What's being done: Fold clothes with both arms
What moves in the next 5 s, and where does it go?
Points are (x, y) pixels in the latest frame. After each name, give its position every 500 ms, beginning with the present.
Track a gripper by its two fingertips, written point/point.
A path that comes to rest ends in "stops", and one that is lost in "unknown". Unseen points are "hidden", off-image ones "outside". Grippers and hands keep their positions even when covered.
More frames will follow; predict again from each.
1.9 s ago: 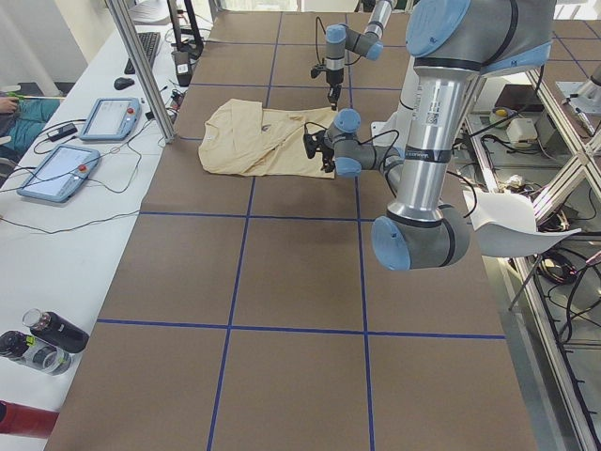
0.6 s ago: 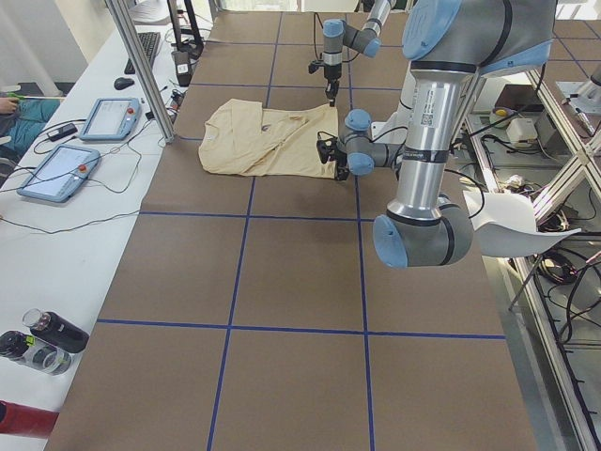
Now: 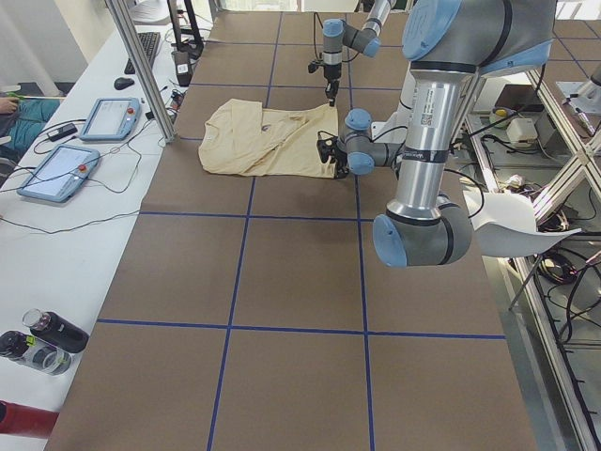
cream shirt: (267, 141) (267, 141) (266, 141) (266, 140) (266, 140) (271, 138) (279, 136) (286, 133) (281, 133) (271, 133) (265, 134)
robot's left gripper: (336, 178)/(332, 163) (335, 177)/(331, 163) (334, 178)/(330, 165) (333, 176)/(330, 167) (329, 170)/(329, 169) (330, 166)/(329, 166) (342, 164)/(342, 164) (359, 161)/(359, 161) (348, 144)/(348, 143) (310, 132)/(310, 132) (272, 126)/(272, 126)
robot's right gripper: (332, 106)/(332, 106) (332, 106)/(332, 106) (332, 106)/(332, 106) (332, 106)/(332, 106) (332, 106)/(332, 106) (334, 103)/(334, 103) (343, 97)/(343, 97) (353, 94)/(353, 94) (338, 90)/(338, 90) (307, 85)/(307, 85) (281, 78)/(281, 78)

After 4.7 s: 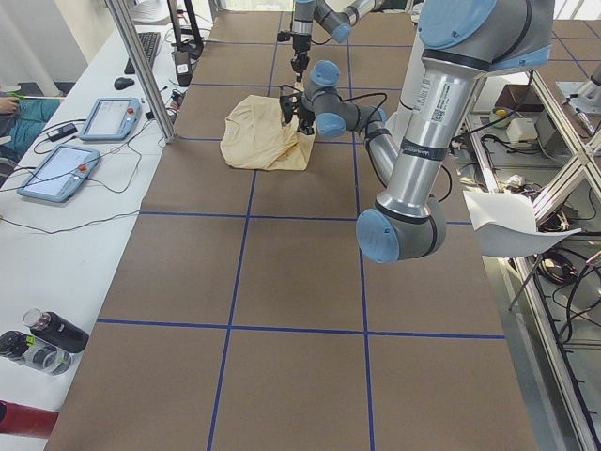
cream shirt: (268, 133) (263, 134) (258, 134) stops
robot's left gripper: (293, 129)/(293, 129) (264, 128)/(264, 128) (252, 135)/(252, 134) (234, 139)/(233, 139) (223, 144)/(223, 144) (226, 148)/(226, 148) (228, 156)/(228, 156) (228, 154)/(228, 154) (227, 151)/(227, 150) (225, 155)/(221, 141) (227, 153)/(221, 133)
robot's right gripper: (294, 80)/(294, 80) (273, 76)/(273, 76) (253, 72)/(253, 72) (242, 76)/(242, 76) (243, 85)/(243, 85) (250, 94)/(250, 93) (249, 93)/(249, 93) (247, 93)/(247, 93) (246, 93)/(246, 93) (240, 91)/(247, 88) (250, 85)/(260, 80)

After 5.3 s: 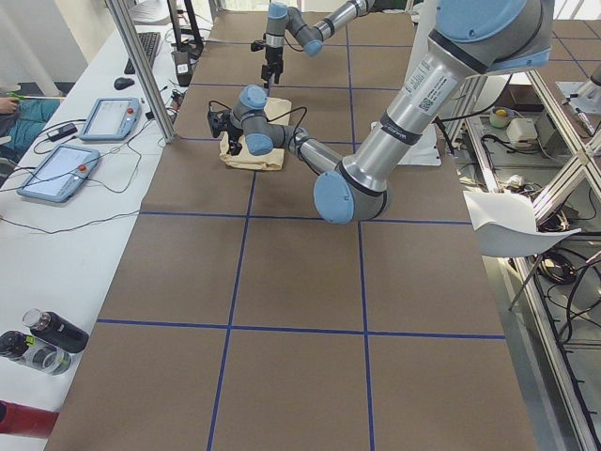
cream shirt: (255, 134) (255, 134) (255, 134) (255, 134) (255, 134) (263, 135) (287, 135) (308, 136) (325, 139) stops
robot's left gripper: (229, 153)/(223, 132) (230, 152)/(224, 131) (231, 152)/(225, 131) (231, 152)/(226, 131) (232, 155)/(226, 134) (232, 155)/(226, 134) (233, 157)/(227, 135) (235, 160)/(229, 138) (236, 161)/(230, 140) (255, 162)/(251, 141) (284, 169)/(280, 149)
robot's right gripper: (266, 88)/(275, 83) (285, 104)/(294, 99) (287, 109)/(297, 103) (285, 107)/(293, 102) (288, 106)/(289, 105) (298, 108)/(299, 107) (330, 118)/(331, 118) (364, 132)/(364, 132) (370, 135)/(371, 133) (345, 125)/(351, 122) (325, 116)/(333, 114)

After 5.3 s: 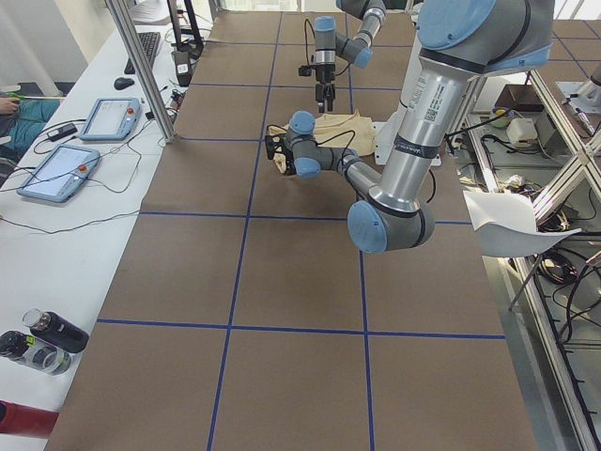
cream shirt: (324, 139) (324, 139) (324, 139) (322, 140) (317, 141) (309, 143) (300, 145) (291, 148) (285, 149) stops
robot's left gripper: (287, 172)/(284, 153) (287, 173)/(284, 159) (286, 174)/(284, 163) (282, 167)/(282, 166) (266, 160)/(265, 160) (249, 151)/(249, 151) (241, 147)/(241, 147) (229, 155)/(229, 155) (221, 159)/(220, 158) (224, 170)/(221, 152) (235, 173)/(232, 151)
robot's right gripper: (322, 113)/(330, 112) (321, 111)/(329, 109) (322, 110)/(329, 109) (322, 109)/(329, 107) (322, 105)/(329, 104) (319, 104)/(327, 103) (317, 103)/(325, 102) (316, 102)/(324, 101) (315, 102)/(323, 101) (311, 105)/(316, 103) (318, 119)/(316, 111)

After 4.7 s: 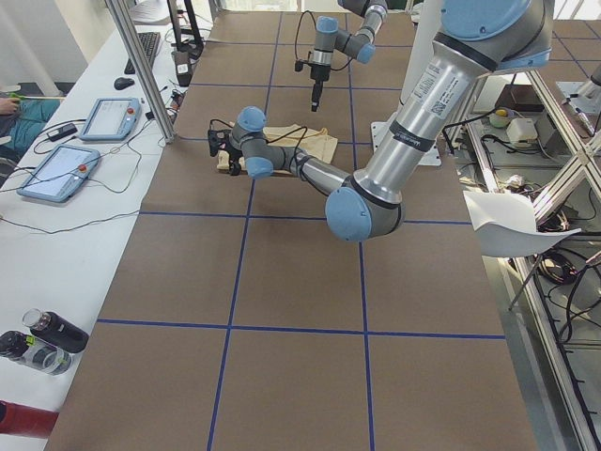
robot's left gripper: (229, 172)/(226, 151) (236, 175)/(234, 153) (238, 179)/(235, 157) stops
robot's right gripper: (313, 111)/(316, 106) (321, 124)/(317, 114) (321, 134)/(315, 122) (319, 138)/(314, 127) (316, 134)/(316, 133) (318, 130)/(318, 130) (324, 119)/(323, 119) (322, 120)/(317, 111) (304, 125)/(299, 111) (290, 131)/(285, 117) (281, 128)/(277, 113)

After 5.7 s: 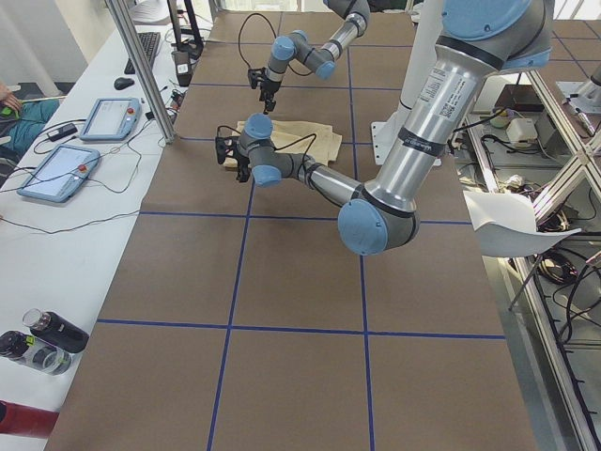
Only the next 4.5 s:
robot's right gripper: (266, 114)/(262, 101) (251, 119)/(250, 109) (255, 122)/(255, 122) (265, 128)/(265, 127) (270, 129)/(270, 122) (270, 129)/(269, 122) (268, 129)/(267, 123) (267, 126)/(267, 126) (270, 122)/(270, 122) (271, 116)/(270, 115)

